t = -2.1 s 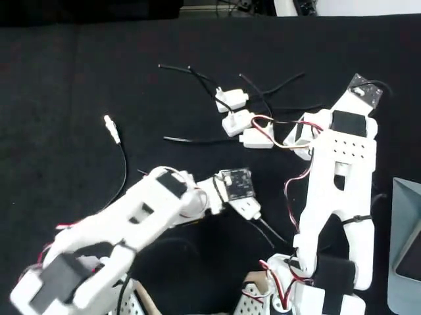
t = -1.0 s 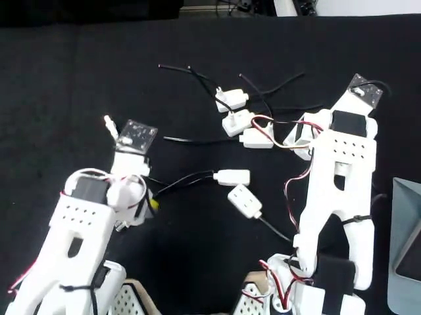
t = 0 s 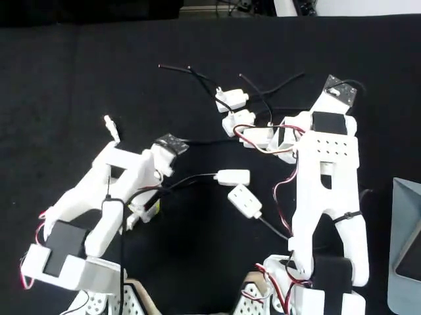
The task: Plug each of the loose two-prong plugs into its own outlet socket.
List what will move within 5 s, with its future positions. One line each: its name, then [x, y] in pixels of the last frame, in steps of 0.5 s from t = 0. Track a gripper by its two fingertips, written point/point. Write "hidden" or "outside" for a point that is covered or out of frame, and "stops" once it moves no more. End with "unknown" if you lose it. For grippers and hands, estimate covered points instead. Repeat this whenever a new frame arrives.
white two-prong plug with black cord: [132, 220] [141, 193] [164, 191] [164, 191] [164, 191] [164, 191] [163, 192] [162, 193] [161, 194] [158, 195] [153, 192]
left gripper: [149, 214]/[131, 206] [143, 181]/[137, 179] [160, 170]/[134, 175] [102, 166]/[78, 169] [82, 181]/[67, 183] [88, 196]/[78, 197] [90, 199]/[81, 201] stops
right gripper: [288, 151]/[300, 156] [288, 151]/[300, 156] [288, 151]/[300, 156] [221, 167]/[235, 167] [168, 181]/[184, 175] [154, 189]/[169, 182] [152, 195]/[167, 188] [153, 197]/[166, 190] [153, 197]/[164, 191] [152, 197]/[161, 192] [148, 194]/[156, 190]

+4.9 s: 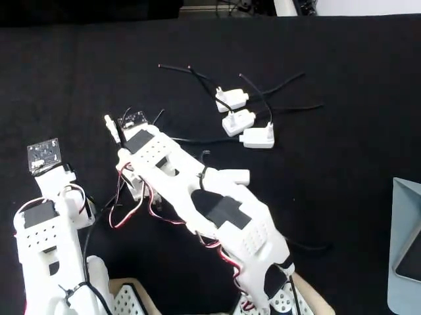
white two-prong plug with black cord: [155, 196] [152, 185] [156, 180] [161, 179] [170, 181] [180, 182] [219, 154] [274, 116] [299, 108] [303, 108] [303, 108]
left gripper: [91, 198]/[82, 199] [98, 183]/[87, 184] [109, 160]/[96, 161] [132, 147]/[114, 146] [157, 151]/[138, 148] [174, 158]/[154, 152] [183, 167]/[164, 160] [202, 186]/[188, 175] [225, 195]/[215, 178] [233, 186]/[224, 170] [230, 183]/[224, 169]
right gripper: [151, 197]/[159, 193] [147, 189]/[156, 184] [151, 186]/[160, 180] [157, 185]/[166, 179] [167, 186]/[176, 180] [176, 186]/[185, 180] [212, 155]/[221, 153] [265, 113]/[276, 116] [291, 103]/[300, 109] [295, 102]/[304, 109] [295, 102]/[304, 109]

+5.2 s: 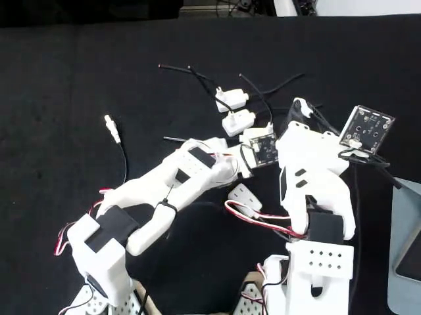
white two-prong plug with black cord: [303, 108] [303, 108] [300, 108] [296, 108] [278, 113] [252, 122] [199, 153] [186, 162] [181, 169] [178, 174] [179, 173]
white outlet socket with black cord: [232, 174] [219, 181] [187, 193] [182, 198] [178, 195] [172, 189] stops
left gripper: [228, 182]/[224, 169] [211, 200]/[207, 183] [183, 212]/[174, 195] [181, 214]/[169, 198] [175, 207]/[161, 195] [163, 195]/[148, 188] [130, 181]/[116, 179] [122, 179]/[109, 180] stops
right gripper: [295, 102]/[304, 109] [295, 102]/[304, 109] [291, 103]/[300, 109] [287, 103]/[297, 110] [270, 110]/[280, 114] [243, 121]/[254, 122] [191, 156]/[200, 151] [180, 166]/[189, 160] [176, 173]/[184, 167] [173, 178]/[182, 172] [174, 177]/[183, 171]

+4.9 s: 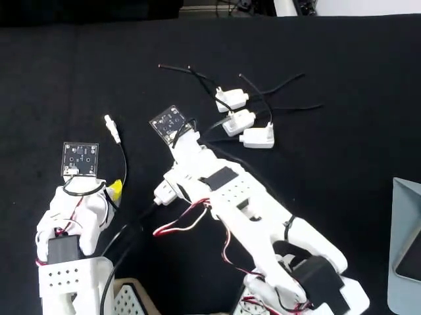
white two-prong plug with black cord: [179, 173] [179, 174] [176, 177] [174, 179] [179, 177] [203, 152] [230, 126] [232, 129] stops
white two-prong plug with black cord: [112, 130] [112, 130] [112, 130] [112, 130] [112, 130] [112, 130] [112, 130] [112, 130] [112, 130] [113, 131] [121, 134]
white outlet socket with black cord: [170, 188] [170, 188] [168, 190] [167, 191] [173, 188] [195, 161] [221, 131] [220, 136] stops
left gripper: [120, 180]/[107, 181] [120, 180]/[107, 181] [120, 180]/[107, 181] [120, 180]/[107, 181] [120, 180]/[107, 181] [120, 180]/[107, 181] [120, 180]/[107, 181] [80, 178]/[67, 182] [80, 185]/[67, 189] stops
right gripper: [174, 177]/[183, 171] [174, 178]/[183, 172] [171, 181]/[180, 175] [170, 183]/[178, 177] [175, 181]/[184, 175] [199, 156]/[208, 151] [226, 129]/[236, 126] [218, 129]/[236, 125] [151, 144]/[168, 135] [114, 138]/[129, 128] [117, 138]/[130, 130]

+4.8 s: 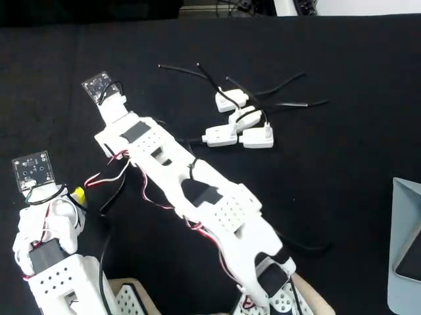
white two-prong plug with black cord: [114, 133] [133, 136] [151, 140] [168, 160] [192, 195] [196, 204] [196, 205] [196, 206] [194, 203] [187, 180] [182, 172]
right gripper: [110, 137]/[123, 128] [128, 139]/[140, 132] [147, 140]/[157, 137] [164, 160]/[174, 157] [189, 194]/[197, 190] [196, 205]/[201, 198] [198, 208]/[199, 199] [199, 209]/[196, 201] [197, 207]/[193, 199] [188, 185]/[188, 176] [183, 177]/[185, 169]

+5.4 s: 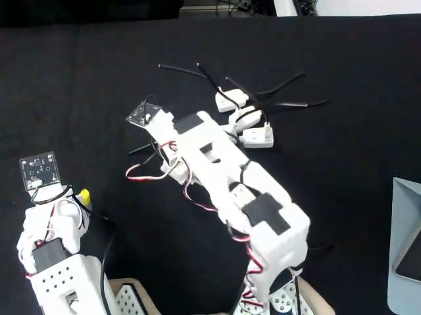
white two-prong plug with black cord: [180, 169] [180, 171] [179, 169] [173, 156] [178, 146] [176, 161] [179, 171] [189, 170] [262, 123] [296, 110] [297, 109]
left gripper: [87, 189]/[73, 192] [87, 189]/[73, 192] [87, 189]/[73, 192] [87, 189]/[72, 191] [82, 172]/[56, 178] [112, 147]/[77, 151] [152, 144]/[115, 142] [183, 158]/[146, 148] [208, 176]/[167, 158] [241, 192]/[203, 169] [259, 193]/[220, 172]
right gripper: [179, 175]/[184, 167] [180, 176]/[185, 168] [179, 175]/[183, 167] [172, 161]/[178, 154] [175, 153]/[183, 146] [171, 168]/[181, 162] [174, 178]/[183, 172] [185, 177]/[194, 170] [253, 121]/[264, 123] [287, 104]/[297, 111] [289, 104]/[299, 110]

